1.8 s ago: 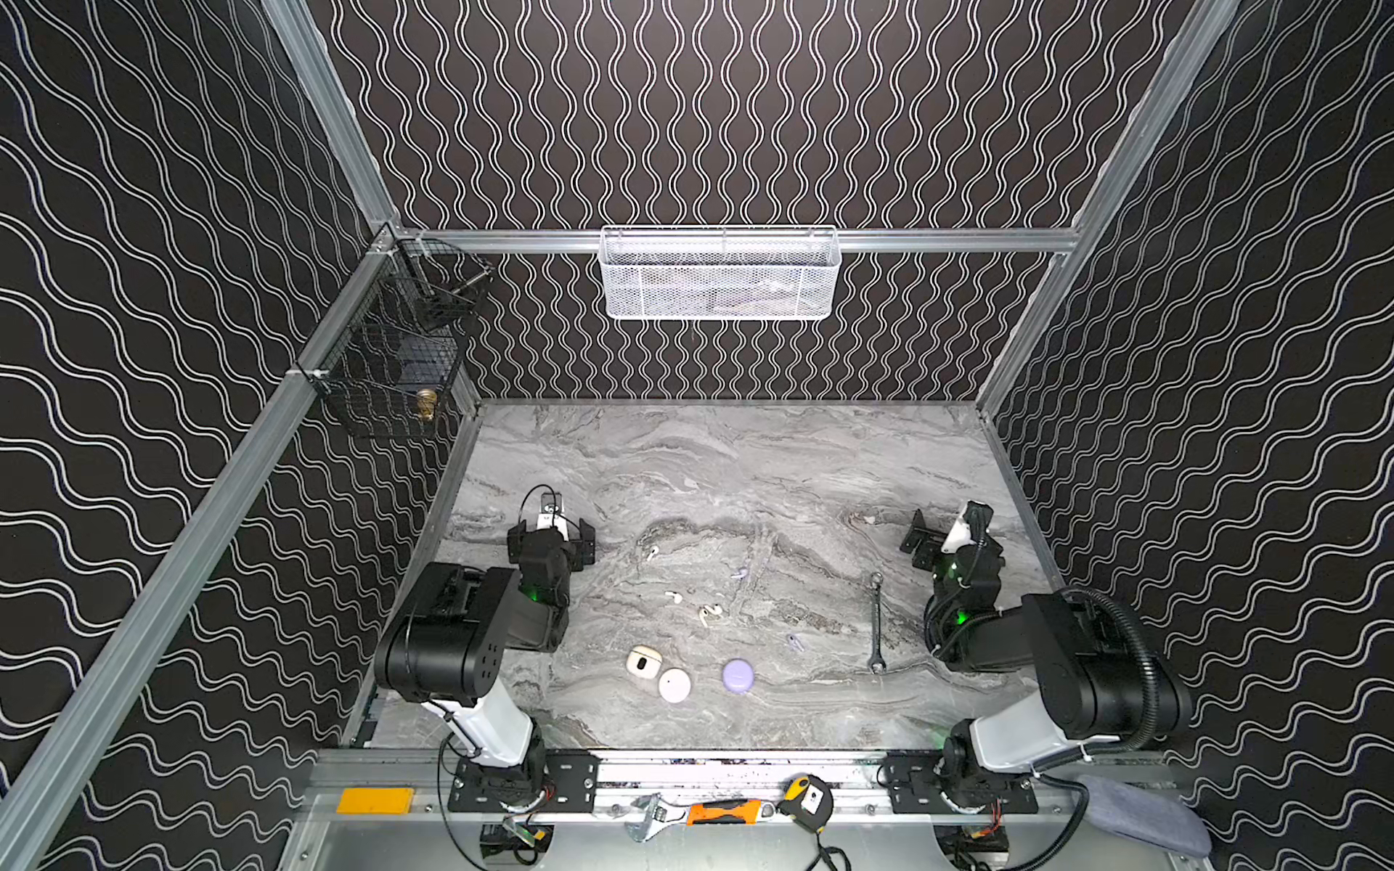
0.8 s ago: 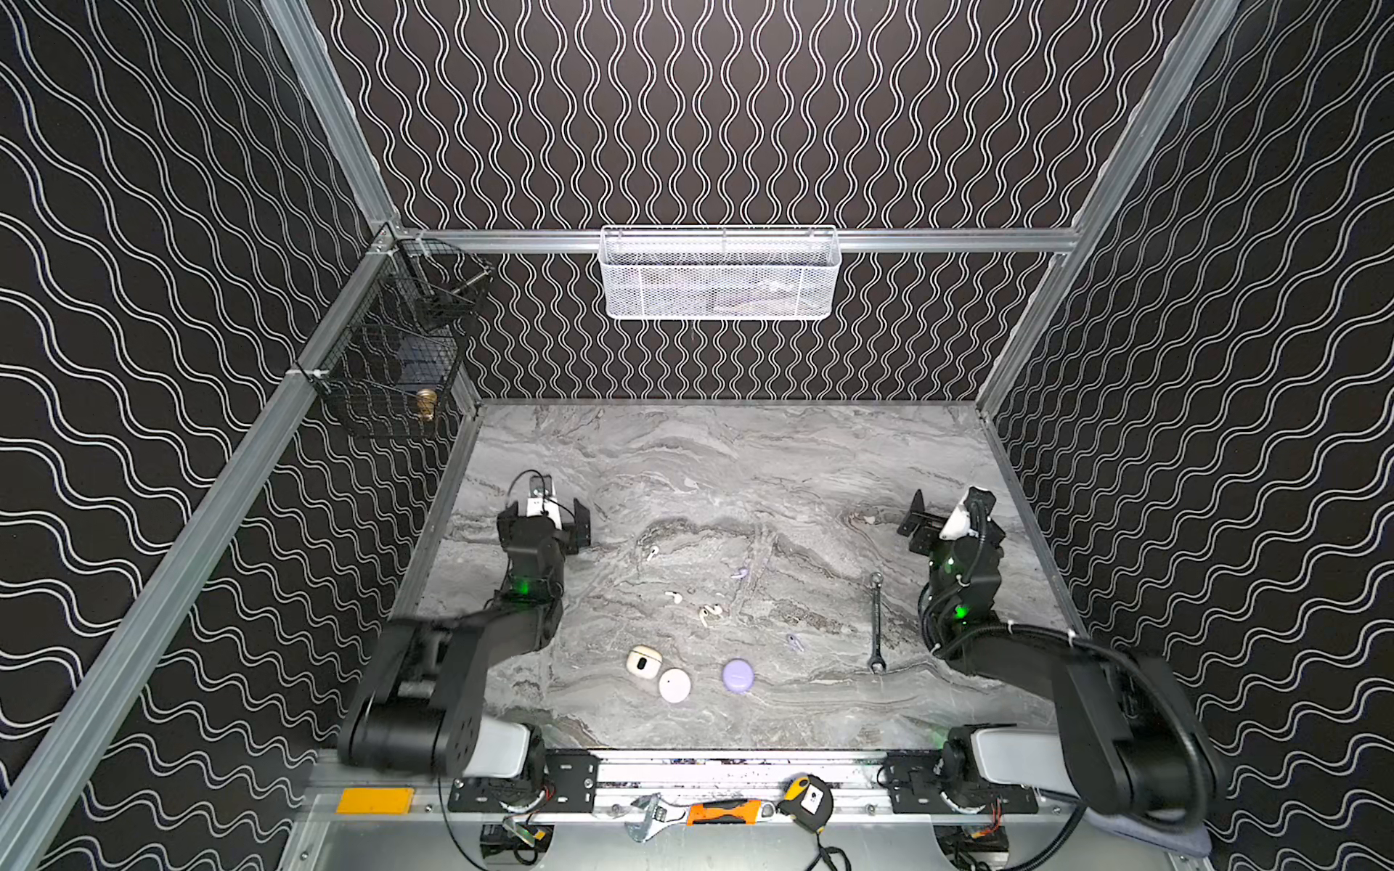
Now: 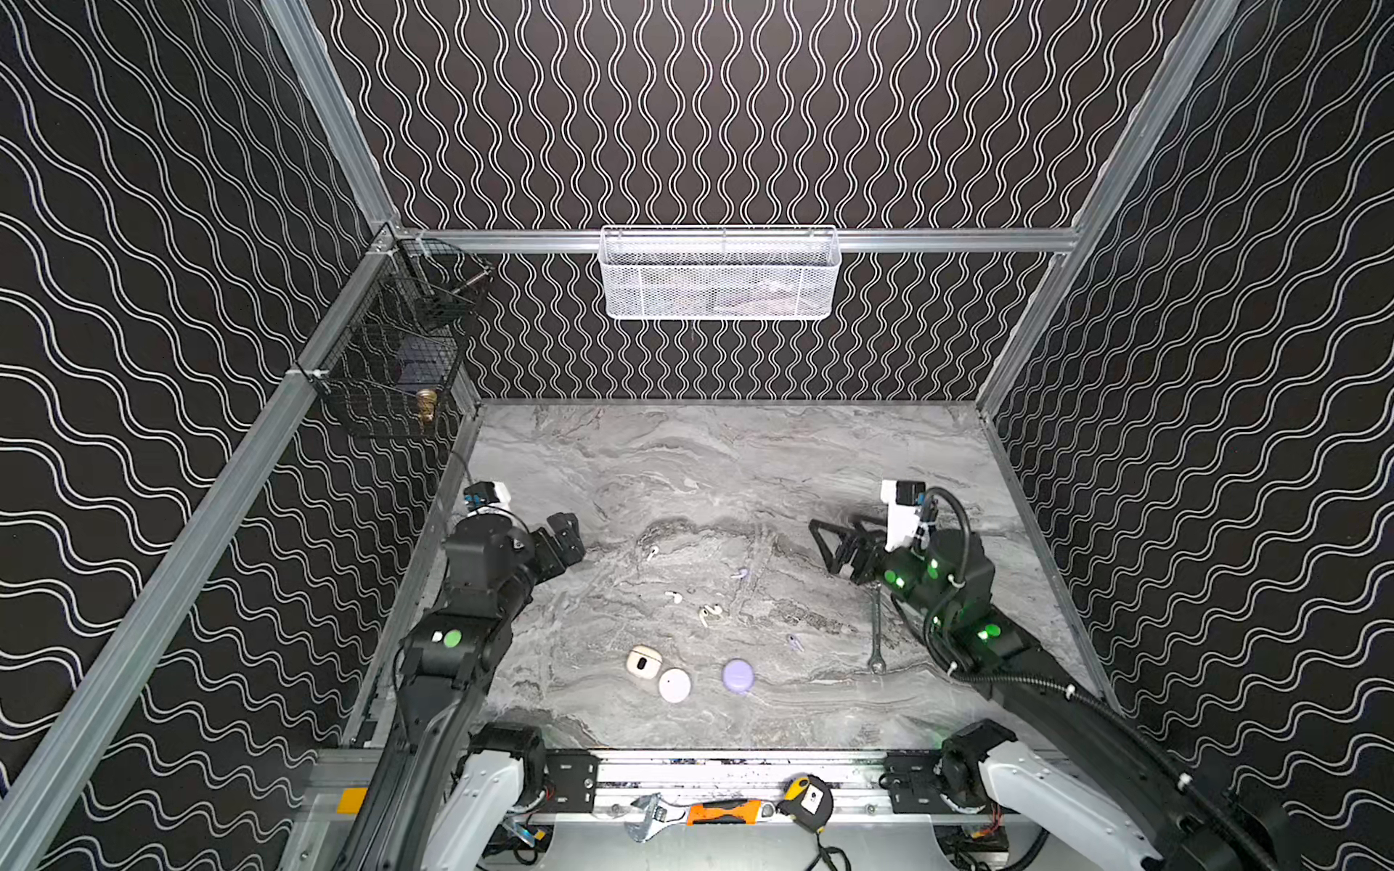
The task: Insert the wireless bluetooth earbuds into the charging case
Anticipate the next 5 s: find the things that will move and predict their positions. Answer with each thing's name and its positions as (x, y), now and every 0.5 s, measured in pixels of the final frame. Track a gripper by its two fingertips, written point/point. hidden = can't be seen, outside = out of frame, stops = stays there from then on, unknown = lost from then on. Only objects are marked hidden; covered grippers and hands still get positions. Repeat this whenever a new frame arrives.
robot's left gripper: (522, 542)/(573, 518) (582, 599)/(626, 585) (573, 603)/(621, 591) stops
robot's right gripper: (812, 522)/(851, 513) (770, 626)/(799, 609) (708, 673)/(750, 642) (707, 692)/(747, 657) (711, 707)/(739, 679) (708, 706)/(735, 681) (709, 693)/(737, 658) (699, 706)/(721, 659) (709, 717)/(729, 668) (725, 698)/(744, 663) (743, 625)/(772, 601)

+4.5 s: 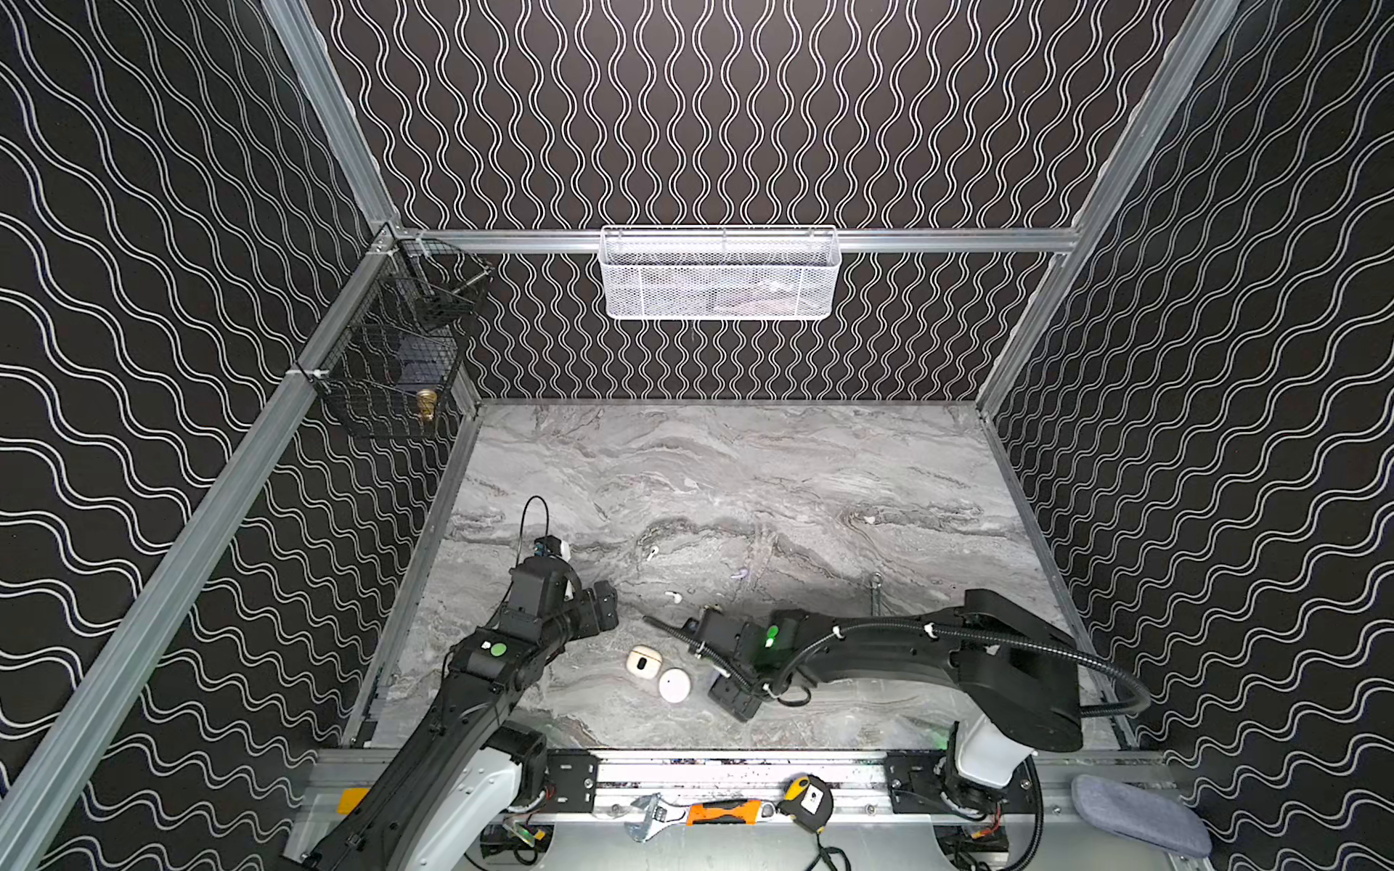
robot's left gripper: (566, 605)/(615, 593) (566, 607)/(615, 594) (564, 580)/(613, 568) (539, 595)/(592, 578) stops
robot's right gripper: (725, 698)/(744, 663) (743, 625)/(772, 601) (765, 612)/(796, 598) (712, 661)/(753, 636) (714, 671)/(757, 647) (753, 664)/(795, 645) (762, 644)/(805, 631) (727, 642)/(771, 623) (729, 651)/(765, 634) (730, 647)/(758, 634) (730, 645)/(753, 633)

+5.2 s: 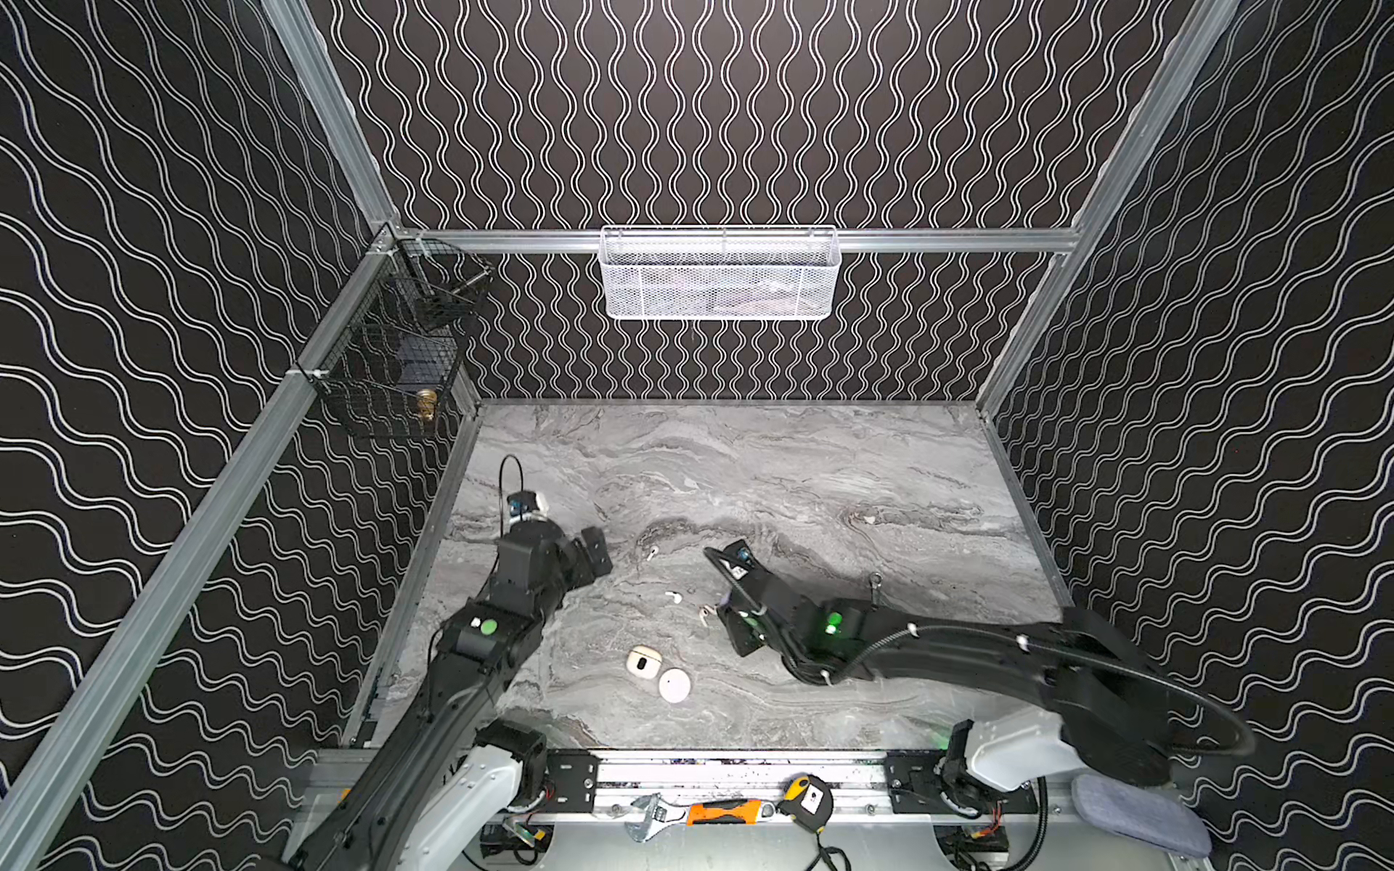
purple charging case: hidden (728, 512) (733, 515) (737, 529) (724, 524) (719, 520) (719, 520) (719, 523) (699, 575) stops
robot's left gripper: (548, 551)/(601, 532) (638, 485)/(676, 493) (663, 511)/(687, 528) (696, 520)/(717, 534) (709, 525)/(727, 536) (712, 525)/(726, 534) (715, 523)/(720, 526) (713, 524)/(718, 529) (694, 572)/(698, 582) stops
robot's right gripper: (719, 610)/(742, 595) (711, 543)/(732, 518) (719, 521)/(740, 494) (722, 539)/(740, 510) (707, 537)/(724, 509) (704, 531)/(722, 503) (704, 530)/(722, 502) (718, 555)/(752, 505) (735, 561)/(765, 516) (723, 585)/(743, 539) (712, 580)/(729, 538)

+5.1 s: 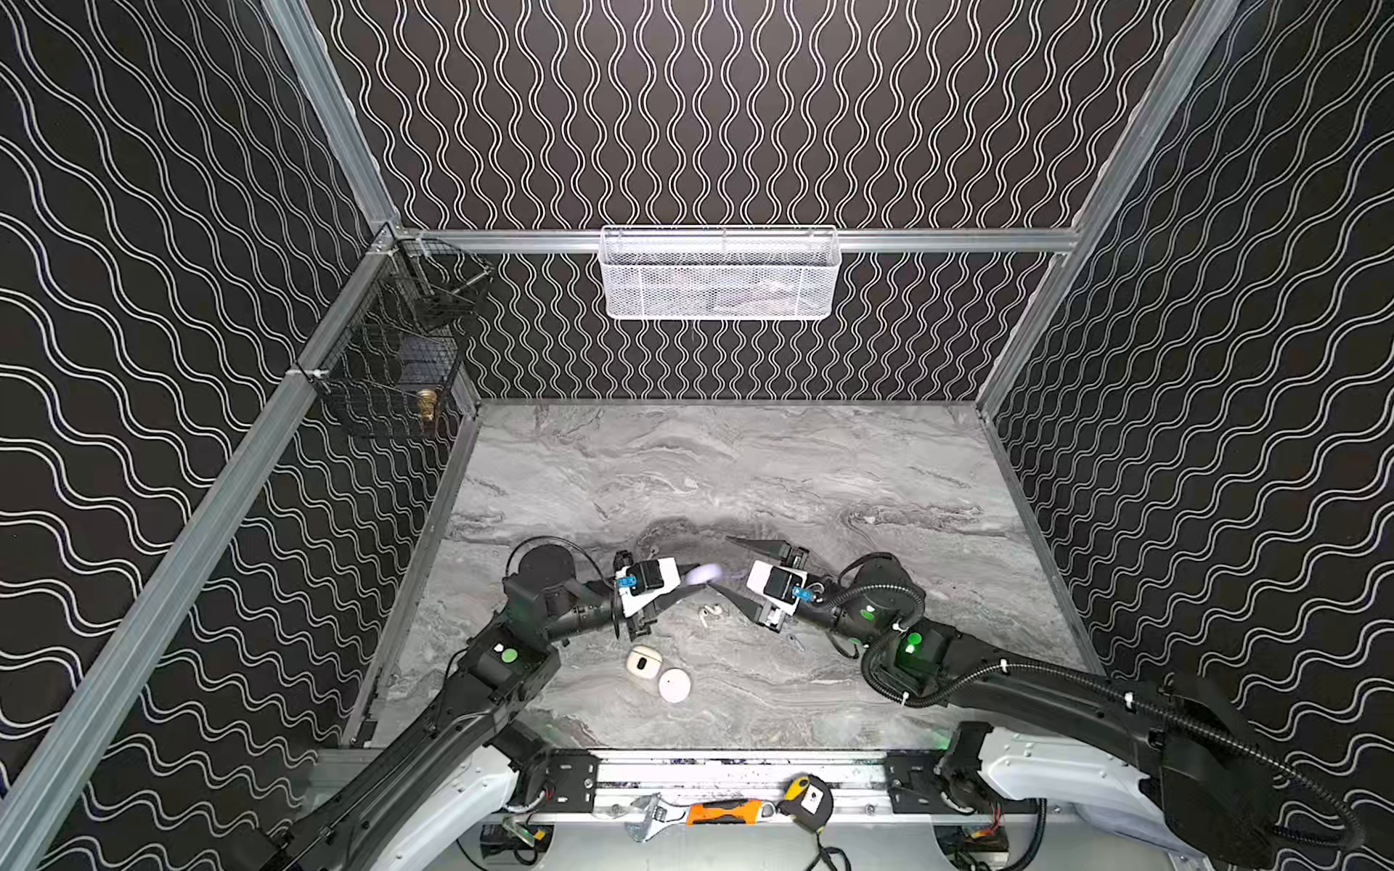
purple charging case: (704, 575) (710, 575) (662, 510) (655, 530) (651, 536) (647, 536) stops
robot's left gripper: (700, 574)/(704, 585) (703, 579)/(706, 590) (658, 516)/(662, 521) (649, 540)/(654, 547) (650, 545)/(654, 552) (644, 543)/(649, 550) stops
robot's right gripper: (712, 576)/(728, 536) (727, 533)/(752, 500) (801, 484)/(857, 471) (762, 545)/(792, 544) (736, 563)/(763, 561) (730, 569)/(756, 566) (717, 571)/(741, 568) stops

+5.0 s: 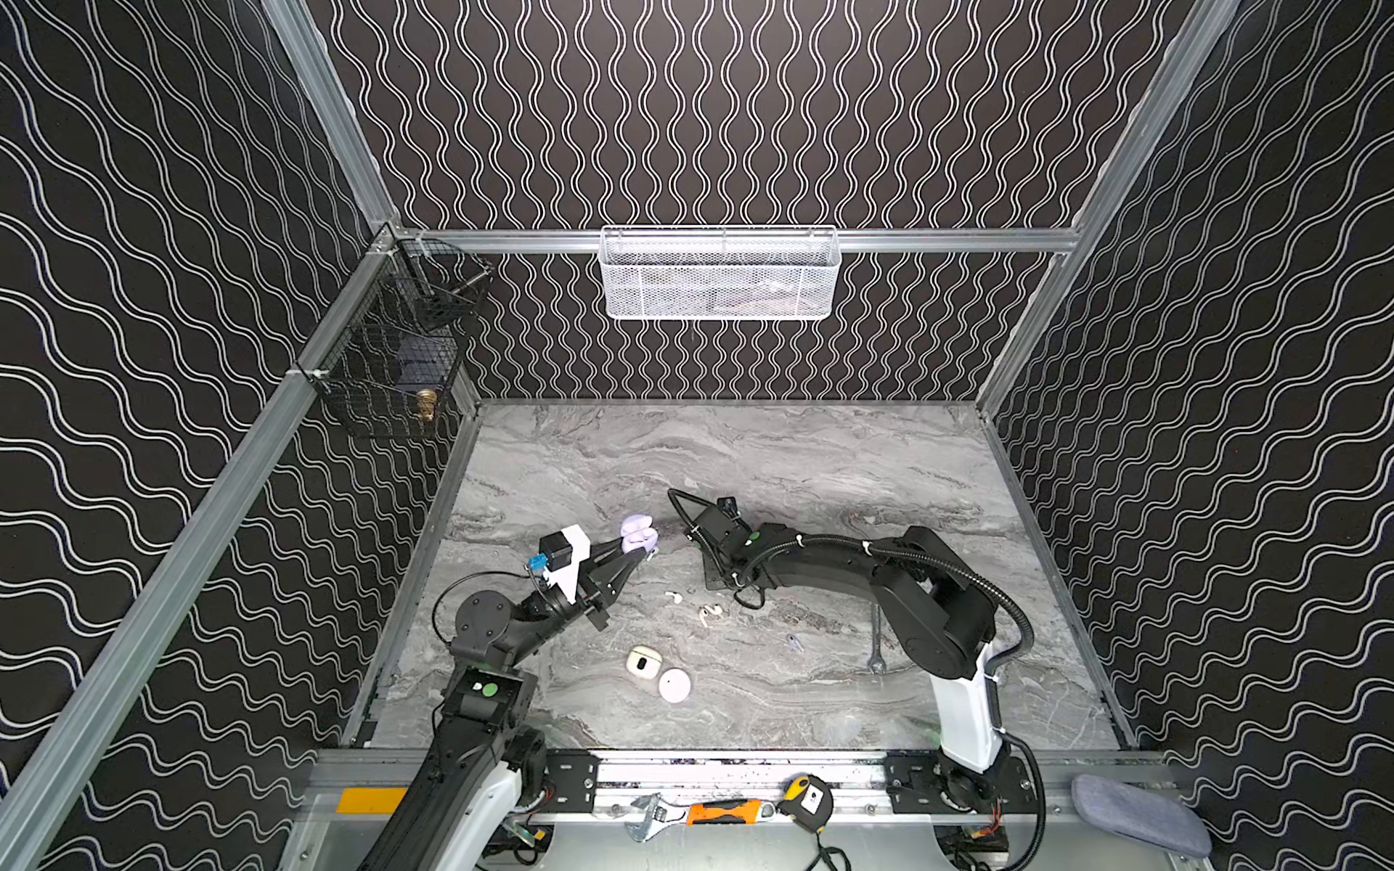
robot's right gripper: (723, 567)/(731, 566) (728, 569)/(735, 568) (724, 506)/(732, 505) (726, 497)/(736, 494) (687, 539)/(696, 533) (676, 571)/(683, 562) (650, 557)/(658, 548) (644, 542)/(653, 533) (644, 543)/(652, 534) (643, 549)/(651, 541) (635, 562)/(667, 529)

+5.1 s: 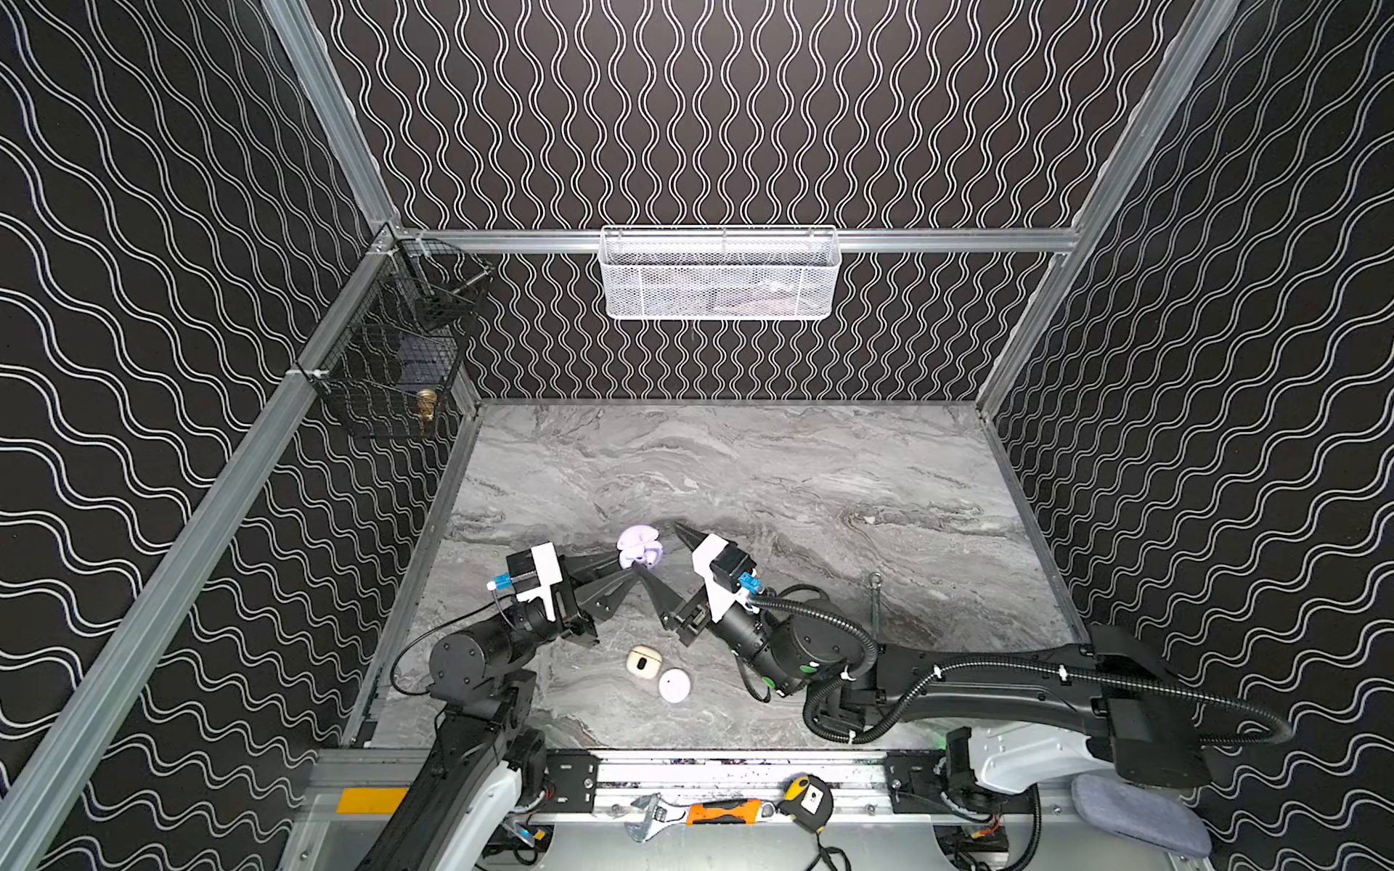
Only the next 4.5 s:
robot's right gripper: (637, 562)/(673, 525) (655, 561)/(686, 528) (649, 566)/(682, 529) (652, 556)/(678, 530) (663, 554)/(687, 531) (758, 541)/(781, 537) (771, 642)/(798, 637) (779, 651)/(808, 646) (773, 657)/(795, 653) (775, 644)/(799, 640)

